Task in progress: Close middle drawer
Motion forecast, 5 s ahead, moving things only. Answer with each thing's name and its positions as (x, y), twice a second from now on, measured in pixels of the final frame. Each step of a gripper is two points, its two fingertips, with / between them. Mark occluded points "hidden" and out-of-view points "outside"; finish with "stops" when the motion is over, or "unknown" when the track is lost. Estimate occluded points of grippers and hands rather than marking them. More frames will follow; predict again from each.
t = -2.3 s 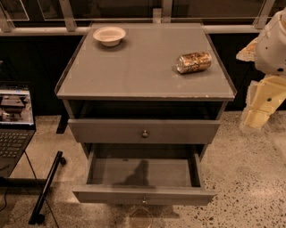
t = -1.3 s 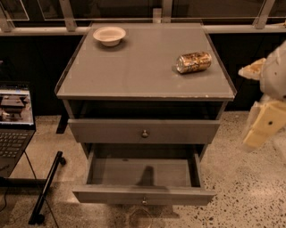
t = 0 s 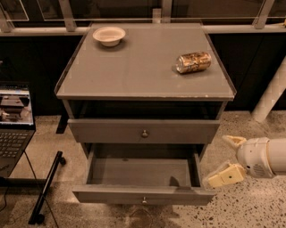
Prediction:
gray drawer with metal knob: (144, 174) (144, 174) (144, 174) (144, 174) (144, 174) (144, 174) (144, 174) (144, 174) (144, 174) (144, 171) (144, 168)
robot gripper: (223, 138)/(205, 183) (212, 149)/(203, 170) (206, 156)/(206, 160) (206, 170)/(206, 173) (202, 195)/(200, 198) (204, 204)/(203, 207) (206, 205)/(206, 208) (208, 203)/(207, 205) (204, 200)/(203, 202) (200, 193)/(198, 195) (196, 188)/(195, 191)

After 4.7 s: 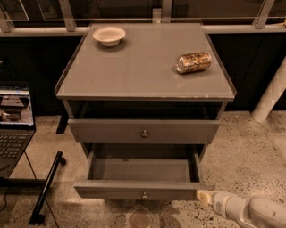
gray drawer with metal knob: (144, 170) (144, 167) (144, 164) (144, 160) (144, 157) (144, 153) (144, 152) (144, 151) (144, 150) (144, 148) (144, 147)
robot gripper: (198, 190)/(197, 193) (195, 187)/(194, 190) (193, 184)/(192, 187) (189, 178)/(188, 181) (186, 172)/(185, 175) (184, 167)/(183, 170) (185, 171)/(184, 173) (183, 167)/(182, 170) (181, 164)/(181, 167) (180, 159)/(180, 162) (180, 157)/(179, 160)

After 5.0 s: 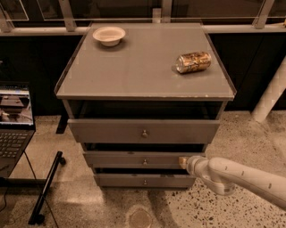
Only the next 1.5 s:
robot gripper: (180, 157)/(179, 160) (181, 162)/(180, 165) (181, 167)/(180, 170) (181, 171)/(181, 173)

